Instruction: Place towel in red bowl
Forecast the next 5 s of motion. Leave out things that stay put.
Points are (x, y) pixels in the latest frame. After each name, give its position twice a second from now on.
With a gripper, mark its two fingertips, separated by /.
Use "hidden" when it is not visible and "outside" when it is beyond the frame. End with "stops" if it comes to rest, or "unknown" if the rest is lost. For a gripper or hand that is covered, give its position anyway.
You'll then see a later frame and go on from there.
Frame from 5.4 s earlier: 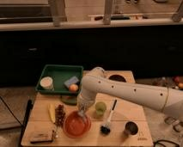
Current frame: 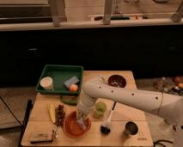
robot's right gripper: (80, 120)/(79, 120) (80, 121)/(79, 120) (80, 121)/(79, 120) (80, 121)/(79, 120) (80, 121)/(79, 120) (80, 120)/(79, 120) (80, 120)/(79, 120) (80, 120)/(79, 120) (80, 120)/(79, 120) (80, 120)/(79, 119) (85, 123)/(72, 118)

